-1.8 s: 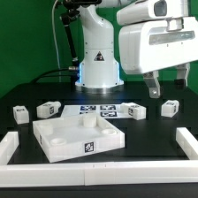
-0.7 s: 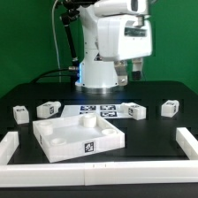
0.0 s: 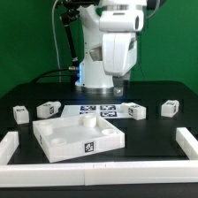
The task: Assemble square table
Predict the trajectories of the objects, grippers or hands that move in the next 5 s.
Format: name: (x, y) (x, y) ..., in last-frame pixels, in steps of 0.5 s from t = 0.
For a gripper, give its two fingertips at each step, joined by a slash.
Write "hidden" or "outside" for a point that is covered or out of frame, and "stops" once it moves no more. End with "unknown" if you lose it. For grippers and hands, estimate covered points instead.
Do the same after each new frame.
white square tabletop: (77, 136) (77, 136) (77, 136) (77, 136) (77, 136) (73, 138) (78, 140) (104, 144) (136, 148) (141, 148) (144, 148)
gripper: (117, 96)/(120, 90) (101, 105)/(95, 98) (80, 115)/(75, 105) (66, 128)/(62, 116) (65, 127)/(63, 119) (63, 124)/(63, 122) (64, 124)/(63, 122) (106, 129)/(105, 128) (128, 132)/(128, 131) (130, 132)/(130, 131) (138, 132)/(137, 131)

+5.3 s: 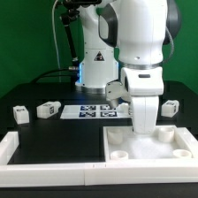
gripper: (138, 132)/(137, 130) (138, 136)/(136, 127) (139, 139)/(135, 124) (139, 133)/(138, 120) (140, 111)/(151, 101) (137, 110)/(157, 102) (145, 102)/(171, 101) (148, 100)/(174, 103) (148, 100)/(172, 103) (155, 98)/(178, 102) (158, 102)/(181, 106)

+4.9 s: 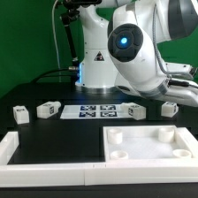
white table leg: (170, 108) (170, 108) (168, 108) (165, 103) (159, 89) (154, 79) (147, 73) (149, 75) (156, 77) (166, 80) (177, 84)
gripper: (156, 101)/(179, 105) (159, 106)/(181, 110) (165, 107)/(174, 109) (164, 107)/(174, 109) (150, 79)/(161, 80) (155, 83)/(166, 83) (143, 70)/(156, 70) (147, 73)/(160, 73) (143, 70)/(158, 70) (151, 71)/(165, 70) (170, 77)/(186, 76)

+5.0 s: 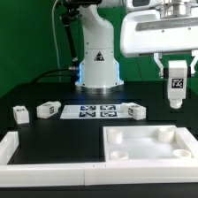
white table leg: (177, 84) (179, 88) (181, 92) (181, 99) (175, 112) (182, 120) (181, 127) (184, 131) (183, 134) stops
gripper: (170, 77)/(186, 76) (172, 78)/(188, 77) (176, 88)/(193, 86) (173, 91)/(190, 89) (167, 107)/(183, 105) (175, 114)/(191, 112) (174, 119)/(190, 117) (177, 123)/(193, 122) (174, 128)/(194, 125) (166, 128)/outside (165, 128)/outside

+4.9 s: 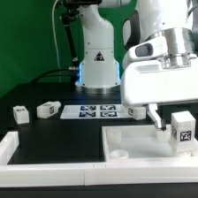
gripper: (166, 128)/outside (160, 123)/(196, 119) (161, 120)/(196, 117) (162, 123)/outside (167, 130)/outside (176, 128)/(194, 128) (176, 125)/(192, 128) (175, 126)/(184, 130) (185, 125)/(191, 129) (172, 120)/outside (167, 122)/outside

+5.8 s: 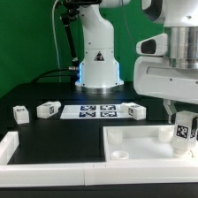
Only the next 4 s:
gripper: (179, 123)/(195, 126) (180, 124)/(187, 129) (181, 124)/(183, 130) (182, 122)/outside (166, 127)/outside (176, 127)/(194, 128) (178, 127)/(190, 131) (181, 127)/(182, 132) (174, 125)/(196, 133)

